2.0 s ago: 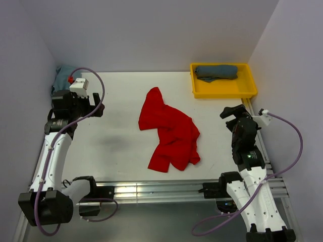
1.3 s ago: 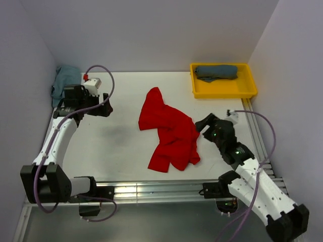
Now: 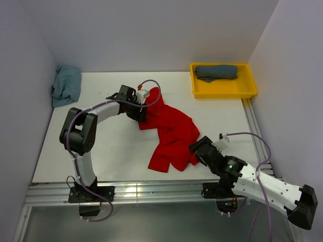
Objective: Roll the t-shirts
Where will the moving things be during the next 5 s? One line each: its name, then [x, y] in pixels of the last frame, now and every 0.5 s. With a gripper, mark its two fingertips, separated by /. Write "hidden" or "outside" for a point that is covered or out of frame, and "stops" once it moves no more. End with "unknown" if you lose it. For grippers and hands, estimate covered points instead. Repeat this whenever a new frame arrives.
red t-shirt: [170, 131] [170, 131] [169, 131] [169, 131] [168, 131] [172, 124] [161, 93] [154, 60] [154, 82] [151, 105] [151, 105]
robot's left gripper: [140, 118]/[146, 121] [144, 121]/[144, 121] [139, 109]/[139, 109] [135, 108]/[135, 108] [134, 107]/[134, 107] [126, 95]/[126, 95] [110, 62]/[110, 62] [94, 40]/[94, 40] [94, 71]/[94, 71] [101, 107]/[101, 107] [101, 105]/[110, 107]
robot's right gripper: [190, 146]/[198, 154] [189, 146]/[198, 153] [185, 141]/[191, 144] [185, 141]/[192, 145] [188, 144]/[188, 144] [206, 107]/[206, 107] [206, 65]/[206, 65] [192, 23]/[192, 23] [195, 68]/[195, 68] [186, 111]/[186, 111] [182, 105]/[182, 105]

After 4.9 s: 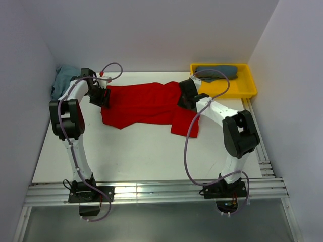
robot's left gripper: [102, 106]/[109, 108] [99, 114]/[109, 116] [107, 122]/[114, 121] [110, 120]/[110, 120] [103, 118]/[103, 118] [102, 115]/[109, 115] [102, 121]/[110, 120] [105, 122]/[112, 122] [109, 119]/[109, 119] [102, 117]/[102, 117] [100, 121]/[100, 121]
robot's right gripper: [182, 104]/[182, 104] [185, 104]/[185, 104] [185, 104]/[185, 104] [185, 104]/[185, 104] [187, 106]/[187, 106] [183, 108]/[183, 108] [184, 108]/[184, 108] [184, 108]/[184, 108] [184, 108]/[184, 108] [187, 110]/[187, 110] [183, 124]/[183, 124]

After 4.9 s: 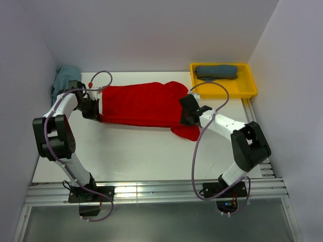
red t-shirt: [152, 107] [151, 114] [152, 115] [152, 115] [152, 115] [149, 109] [157, 104] [164, 107] [147, 99] [146, 102] [145, 107]
robot's left gripper: [101, 120]/[101, 120] [100, 131]/[100, 131] [99, 132]/[99, 132] [99, 130]/[99, 130] [100, 131]/[100, 131] [98, 119]/[98, 119] [74, 76]/[74, 76] [63, 53]/[63, 53] [89, 57]/[89, 57] [61, 29]/[61, 29] [82, 91]/[82, 91]
robot's right gripper: [184, 122]/[184, 122] [183, 142]/[184, 142] [190, 125]/[199, 128] [185, 121]/[194, 123] [187, 128]/[188, 128] [197, 121]/[197, 121] [232, 81]/[232, 81] [246, 58]/[246, 58] [186, 28]/[186, 28] [195, 18]/[195, 18] [196, 87]/[196, 87]

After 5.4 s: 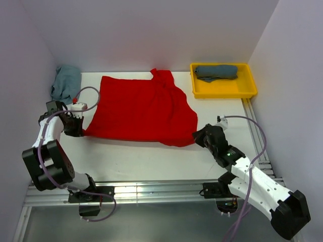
robot's left gripper: [83, 135]/[83, 135] [80, 147]/[80, 147] [77, 145]/[77, 145] [86, 126]/[86, 126] [92, 118]/[92, 118] [90, 116]/[92, 116] [85, 112]/[91, 113] [76, 106]/[86, 107] [79, 112]/[89, 113] [81, 114]/[90, 115] [81, 115]/[90, 116]
robot's right gripper: [193, 134]/[193, 134] [192, 145]/[192, 145] [190, 142]/[190, 142] [192, 128]/[192, 128] [191, 125]/[191, 125] [191, 124]/[191, 124] [191, 122]/[195, 123] [192, 121]/[200, 125] [193, 139]/[199, 143] [193, 138]/[193, 138] [187, 112]/[187, 112]

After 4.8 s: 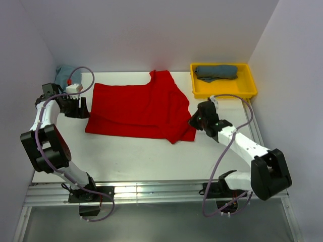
robot's left gripper: [81, 115]/[90, 116] [83, 116]/[91, 117] [86, 115]/[94, 116] [89, 110]/[94, 110] [92, 110]/[92, 110] [89, 108]/[94, 108] [88, 106]/[94, 106] [87, 105]/[93, 105] [87, 111]/[95, 112] [78, 115]/[89, 116] [89, 111]/[97, 113]
robot's right gripper: [189, 121]/[189, 121] [185, 101]/[185, 101] [185, 100]/[185, 100] [187, 100]/[187, 100] [186, 99]/[191, 102] [180, 112]/[184, 115] [176, 120]/[179, 122] [174, 110]/[174, 110] [169, 95]/[171, 96] [175, 100]/[182, 105] [188, 128]/[195, 133]

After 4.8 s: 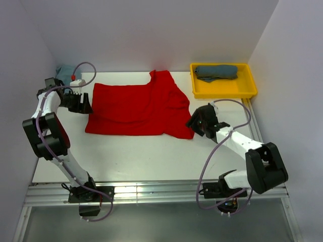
red t-shirt: [142, 108] [142, 108] [142, 108] [143, 109] [144, 109] [144, 109] [144, 109] [144, 110] [145, 113] [143, 121] [141, 128]
robot's left gripper: [85, 111]/[93, 112] [93, 115]/[100, 117] [93, 119]/[101, 119] [92, 118]/[100, 118] [93, 111]/[102, 112] [78, 117]/[88, 118] [84, 128]/[93, 127] [89, 128]/[91, 128] [89, 132]/[89, 132] [85, 145]/[85, 145] [81, 150]/[81, 150]
robot's right gripper: [186, 124]/[193, 129] [188, 129]/[194, 133] [190, 133]/[190, 133] [198, 135]/[198, 135] [196, 134]/[203, 140] [192, 135]/[200, 142] [188, 132]/[195, 138] [192, 138]/[193, 139] [195, 142]/[195, 142] [197, 147]/[197, 147] [190, 162]/[190, 162]

